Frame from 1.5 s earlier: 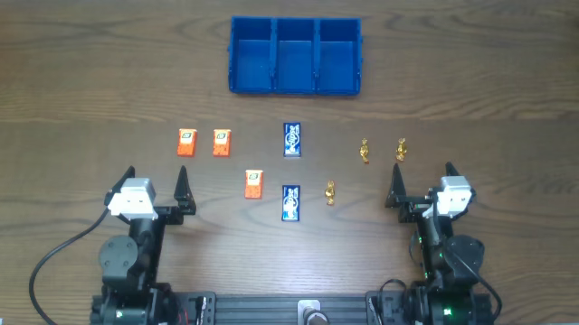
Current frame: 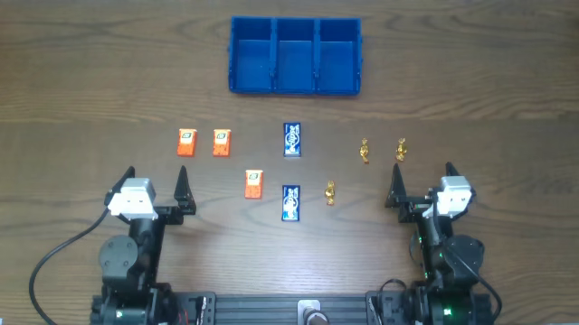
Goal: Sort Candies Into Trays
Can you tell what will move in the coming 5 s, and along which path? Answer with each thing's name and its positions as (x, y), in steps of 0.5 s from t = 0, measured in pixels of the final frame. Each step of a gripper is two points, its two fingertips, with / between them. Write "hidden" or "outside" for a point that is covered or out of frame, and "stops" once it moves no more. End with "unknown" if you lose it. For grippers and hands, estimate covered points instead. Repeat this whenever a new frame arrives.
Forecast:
orange Tic Tac box: (186, 142) (186, 142) (186, 142) (186, 142) (186, 142) (186, 142) (186, 133) (187, 115) hidden (252, 73) (252, 73)
robot's left gripper: (139, 161)/(188, 165) (140, 166)/(187, 168) (130, 102)/(181, 99) (174, 135)/(213, 134) (177, 140)/(211, 141) (179, 137)/(203, 137) (183, 135)/(196, 134) (209, 49)/(226, 49) (250, 34)/(265, 34) (241, 36)/(269, 35) (214, 57)/(251, 55)

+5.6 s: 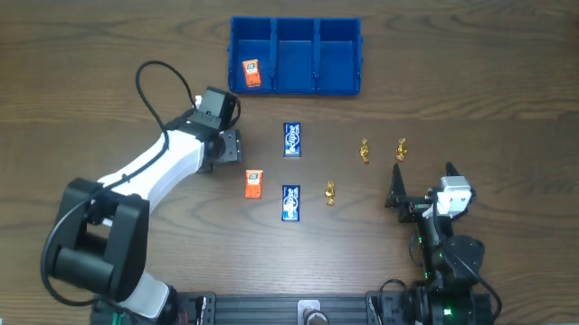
robot's left gripper: (210, 142)/(239, 141) (215, 143)/(240, 142) (223, 141)/(235, 141) (234, 50)/(249, 50) (252, 46)/(266, 45) (242, 46)/(272, 45) (228, 71)/(278, 68) (233, 186)/(275, 183) (236, 190)/(275, 187) (242, 183)/(280, 183) (249, 183)/(277, 184)

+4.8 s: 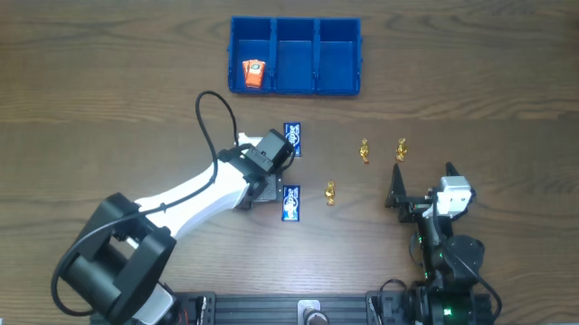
robot's left gripper: (245, 183)/(279, 183) (251, 182)/(277, 183) (252, 182)/(276, 183) (257, 182)/(270, 182) (265, 123)/(280, 123) (234, 17)/(250, 15) (249, 39)/(263, 38) (246, 42)/(268, 42) (194, 13)/(239, 7) (85, 73)/(150, 70) (118, 151)/(170, 152)

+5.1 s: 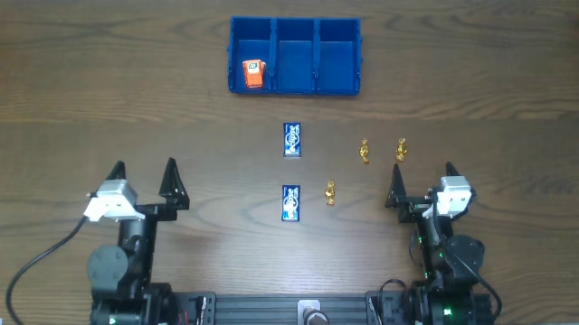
robot's left gripper: (126, 155)/(176, 157) (147, 161)/(194, 166) stops
robot's right gripper: (398, 165)/(446, 164) (398, 165)/(446, 164) (398, 165)/(446, 164) (398, 165)/(446, 164) (386, 163)/(430, 157) (324, 152)/(362, 143) (275, 203)/(317, 197) (273, 210)/(313, 208) (270, 207)/(310, 205) (282, 206)/(301, 205) (288, 197)/(300, 197)

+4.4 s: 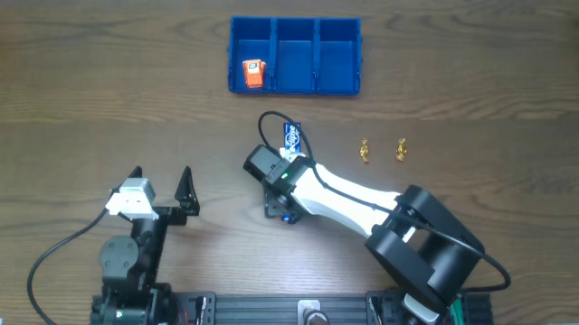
blue Eclipse gum pack: (290, 203) hidden hidden hidden hidden (298, 71) (298, 71) (298, 71) hidden hidden hidden
robot's right gripper: (277, 206)/(306, 205) (287, 204)/(299, 203) (284, 61)/(299, 61) (287, 57)/(299, 57) (293, 52)/(306, 52) (280, 51)/(308, 51) (270, 83)/(303, 81) (284, 141)/(312, 140) (282, 145)/(306, 145) (289, 146)/(296, 146) (284, 89)/(295, 89)

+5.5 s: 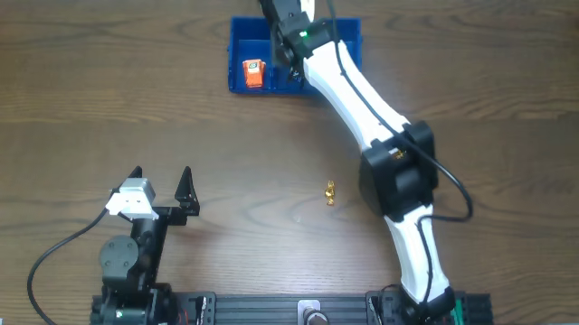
robot's right gripper: (294, 49)/(304, 49) (286, 54)/(311, 55) (285, 57)/(317, 56) (312, 156)/(343, 155) (317, 194)/(344, 194) (319, 192)/(340, 193) (322, 194)/(337, 194) (326, 192)/(332, 192) (338, 67)/(346, 68) (344, 50)/(351, 51) (331, 49)/(354, 52)

